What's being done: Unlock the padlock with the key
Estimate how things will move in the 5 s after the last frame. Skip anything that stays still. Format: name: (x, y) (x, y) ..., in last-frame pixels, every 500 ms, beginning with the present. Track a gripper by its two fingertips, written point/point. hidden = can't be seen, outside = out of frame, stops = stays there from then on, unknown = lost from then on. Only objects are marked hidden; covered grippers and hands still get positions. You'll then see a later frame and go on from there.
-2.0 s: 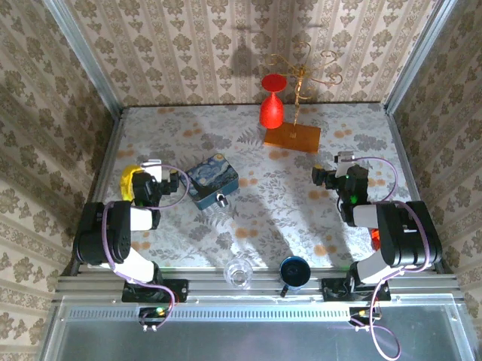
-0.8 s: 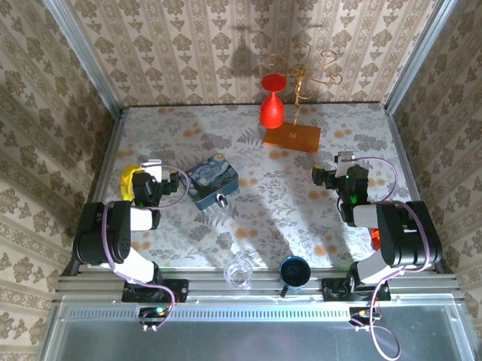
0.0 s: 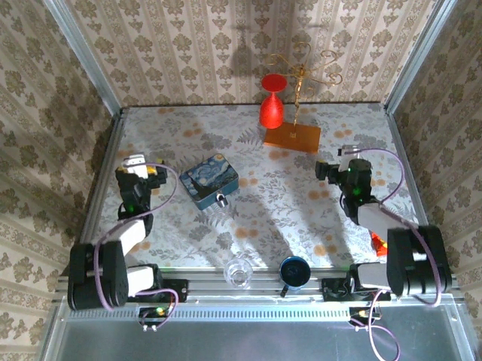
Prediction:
blue Starry Night tin box: (209, 180) (209, 180) (209, 180) (209, 180) (215, 179) (220, 178) stops
robot's left gripper: (129, 164)/(157, 160) (128, 165)/(156, 156) (164, 179)/(188, 172) (174, 186)/(196, 179) (188, 177)/(207, 171) (192, 173)/(210, 167) (188, 171)/(207, 165) (185, 172)/(205, 165) (185, 170)/(205, 164) (191, 166)/(209, 165) (221, 177)/(232, 190)
robot's right gripper: (322, 161)/(348, 160) (313, 171)/(342, 171) (300, 204)/(319, 203) (286, 227)/(297, 226) (276, 234)/(285, 235) (277, 238)/(283, 239) (279, 239)/(281, 239) (279, 236)/(279, 236) (277, 224)/(277, 224) (267, 197)/(267, 197) (257, 190)/(257, 190)

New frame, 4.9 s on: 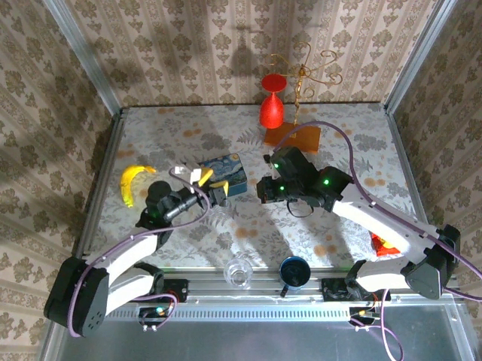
small silver key: hidden (252, 184) (252, 184) (250, 184) (249, 184) (248, 192) (248, 201) stops
robot's left gripper: (213, 171)/(227, 182) (246, 192)/(252, 205) (248, 184)/(254, 194) (250, 180)/(254, 187) (250, 184)/(250, 185) (245, 193)/(245, 194) (246, 203)/(246, 203) (244, 209)/(244, 209) stops
robot's right gripper: (259, 191)/(259, 191) (254, 186)/(254, 186) (253, 186)/(253, 186) (252, 186)/(252, 186) (251, 186)/(251, 186) (257, 183)/(263, 181) (258, 192)/(265, 186) (246, 202)/(250, 196) (246, 205)/(249, 200) (247, 203)/(249, 200) (248, 201)/(248, 201)

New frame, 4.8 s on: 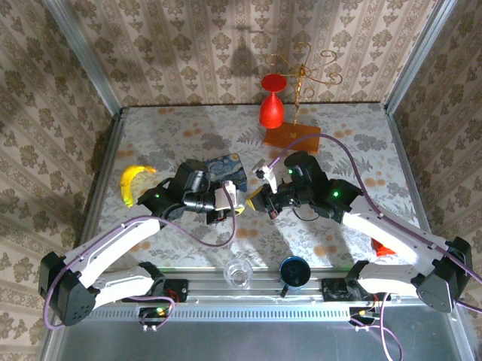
small silver key: (246, 203) (245, 203) (244, 203) (249, 199) (255, 193) (255, 178) (252, 168) (248, 167) (247, 165) (246, 172) (246, 180)
robot's left gripper: (243, 207)/(243, 208) (242, 207)/(242, 207) (242, 207)/(242, 207) (242, 207)/(242, 207) (235, 182)/(242, 202) (225, 155)/(235, 165) (239, 155)/(243, 162) (243, 158)/(245, 163) (244, 160)/(244, 160) (241, 163)/(241, 163) (243, 176)/(243, 176)
robot's right gripper: (248, 201)/(248, 201) (247, 202)/(248, 201) (247, 204)/(249, 201) (248, 202)/(248, 202) (257, 198)/(257, 198) (261, 174)/(261, 174) (255, 168)/(255, 168) (253, 166)/(253, 166) (251, 165)/(251, 165) (255, 168)/(259, 164) (251, 178)/(253, 172)

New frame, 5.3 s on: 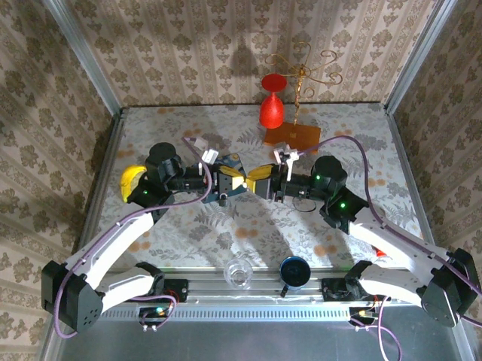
small silver key: (246, 184) (244, 183) (243, 180) (242, 178) (242, 178) (242, 178) (241, 179) (243, 179) (250, 174) (261, 179) (272, 190)
robot's left gripper: (243, 178)/(243, 179) (243, 179)/(243, 179) (242, 177)/(242, 177) (241, 174)/(241, 174) (241, 173)/(241, 173) (241, 173)/(241, 173) (240, 175)/(240, 175) (238, 173)/(238, 173) (219, 151)/(232, 163) (207, 172)/(231, 171) (208, 196)/(231, 194)
robot's right gripper: (247, 180)/(249, 175) (245, 180)/(247, 176) (244, 182)/(246, 177) (244, 183)/(246, 177) (243, 184)/(245, 178) (242, 184)/(244, 179) (243, 182)/(245, 179) (244, 180)/(244, 180) (251, 175)/(251, 175) (268, 180)/(268, 180) (276, 194)/(276, 194)

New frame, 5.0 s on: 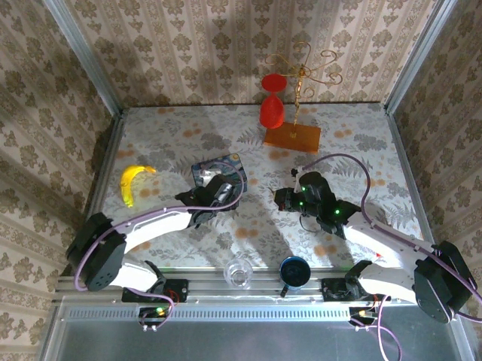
blue Starry Night tin box: (220, 178) (219, 175) (219, 173) (219, 171) (219, 170) (221, 171) (223, 172) (226, 174) (232, 174) stops
small silver key: (272, 190) (273, 191) (273, 192) (272, 192) (272, 191) (271, 195) (269, 202) (267, 209) (259, 207) (254, 206) (254, 204)
robot's left gripper: (208, 196)/(231, 194) (214, 197)/(232, 197) (215, 196)/(230, 196) (215, 194)/(229, 193) (215, 193)/(228, 192) (219, 191)/(226, 190) (222, 192)/(229, 190) (236, 194)/(242, 192) (242, 193)/(248, 190) stops
robot's right gripper: (276, 194)/(276, 194) (279, 196)/(279, 196) (279, 197)/(279, 197) (276, 195)/(276, 195) (276, 195)/(276, 195) (276, 195)/(276, 195) (273, 198)/(273, 198) (271, 210)/(271, 210) (264, 209)/(264, 209) (258, 209)/(258, 209) (259, 206)/(259, 206)

